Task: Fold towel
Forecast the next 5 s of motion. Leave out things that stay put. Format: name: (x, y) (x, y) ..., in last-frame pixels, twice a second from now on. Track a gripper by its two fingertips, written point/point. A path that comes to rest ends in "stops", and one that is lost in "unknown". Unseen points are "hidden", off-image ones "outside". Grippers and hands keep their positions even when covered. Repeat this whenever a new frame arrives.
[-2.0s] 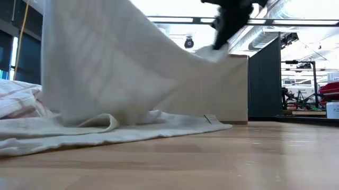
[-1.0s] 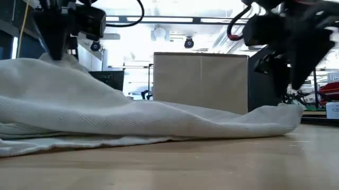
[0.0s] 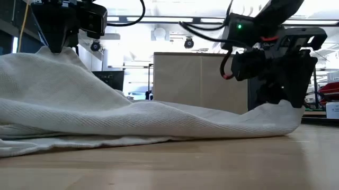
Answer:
white plaid towel: (106, 112) (107, 112) (128, 96) (158, 87) (179, 76) (199, 65) (198, 67) (169, 87) (213, 79) (219, 65) (213, 62)
robot's left gripper: (57, 55)/(57, 54) (56, 55)/(56, 54) outside outside outside outside outside outside outside outside outside
robot's right gripper: (296, 109)/(286, 122) (293, 119)/(293, 119) (282, 42)/(282, 42) outside outside outside outside outside outside outside outside

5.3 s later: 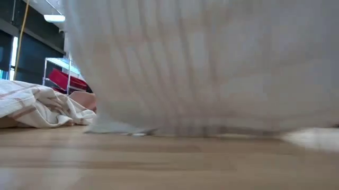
white plaid towel: (209, 61) (193, 89) (193, 94) (201, 92) (208, 93) (212, 96) (217, 99) (218, 105) (215, 118) (219, 132) (222, 138)
robot's left gripper: outside outside outside (116, 19)/(116, 19) (125, 23)/(125, 24) (141, 10)/(142, 10) (143, 5)/(143, 5) (139, 33)/(139, 33) (132, 59)/(131, 57) (117, 70)/(115, 53) (144, 74)/(146, 62)
robot's right gripper: outside outside outside outside outside (284, 9)/(284, 9) (326, 8)/(326, 8) outside outside outside outside

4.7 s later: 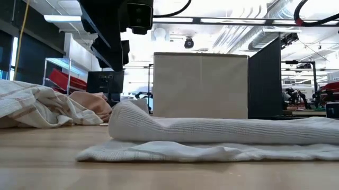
white plaid towel: (222, 138) (222, 138) (199, 139) (177, 140) (177, 140) (178, 140) (180, 141) (182, 142) (183, 142) (183, 142) (183, 146)
robot's left gripper: (119, 70)/(117, 52) (167, 80)/(171, 73) (136, 130)/(136, 130) (88, 99)/(88, 99) (92, 79)/(92, 79) (54, 101)/(54, 101) (30, 104)/(30, 104) outside (109, 113)/(109, 113) (63, 126)/(63, 126) (15, 126)/(15, 126)
robot's right gripper: outside outside outside (335, 93)/(335, 93) outside outside outside outside outside outside outside

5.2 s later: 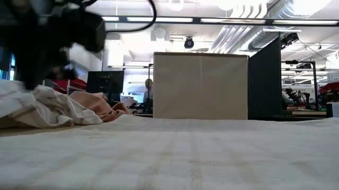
white plaid towel: (183, 148) (183, 148) (183, 148) (183, 148) (186, 147) (186, 147) (186, 145) (191, 127) (195, 109) (187, 110) (178, 125)
robot's left gripper: (26, 92)/(26, 92) (135, 80)/(135, 80) (127, 102)/(126, 100) (126, 106)/(125, 104) (125, 106)/(124, 105) (140, 114)/(138, 114) (125, 125)/(125, 125) (119, 91)/(119, 91) (93, 69)/(92, 69) (42, 78)/(41, 78) (28, 93)/(14, 88)
robot's right gripper: outside outside outside (323, 122)/(318, 122) (332, 131)/(331, 131) (327, 130)/(327, 130) (326, 130)/(326, 130) (290, 89)/(290, 89) outside outside outside

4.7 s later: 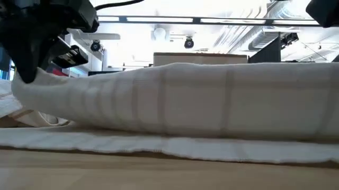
white plaid towel: (183, 113) (175, 133) (180, 132) (184, 131) (188, 130) (188, 130) (189, 130) (189, 130) (198, 128) (214, 119) (201, 109)
robot's left gripper: (31, 84)/(30, 83) (20, 94)/outside (45, 99)/(32, 94) (38, 124)/(37, 124) (85, 104)/(85, 104) (69, 93)/(69, 93) (51, 108)/(51, 108) (57, 114)/(57, 114) (67, 111)/(67, 111) (79, 106)/(79, 106) (69, 129)/(69, 129)
robot's right gripper: outside outside outside outside (334, 99)/(334, 99) outside outside outside outside outside (254, 18)/(255, 19)

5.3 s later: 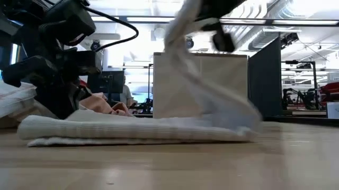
white plaid towel: (164, 111) (148, 117) (142, 123) (142, 124) (135, 126) (154, 126) (184, 125) (272, 125) (298, 123) (300, 122) (302, 121)
robot's left gripper: (76, 134)/(76, 134) (78, 134)/(78, 134) (77, 131)/(77, 131) (112, 93)/(112, 93) (104, 128)/(104, 128) (108, 76)/(108, 76) (70, 84)/(70, 84) (68, 84)/(68, 84) (72, 89)/(72, 89) (72, 90)/(72, 90) (77, 89)/(77, 89)
robot's right gripper: (171, 31)/(171, 32) (129, 63)/(131, 67) (125, 46)/(135, 69) (193, 57)/(194, 58) (198, 119)/(198, 119) (208, 83)/(208, 83) (204, 129)/(204, 129) (329, 138)/(329, 138) outside (328, 101)/(328, 101) outside

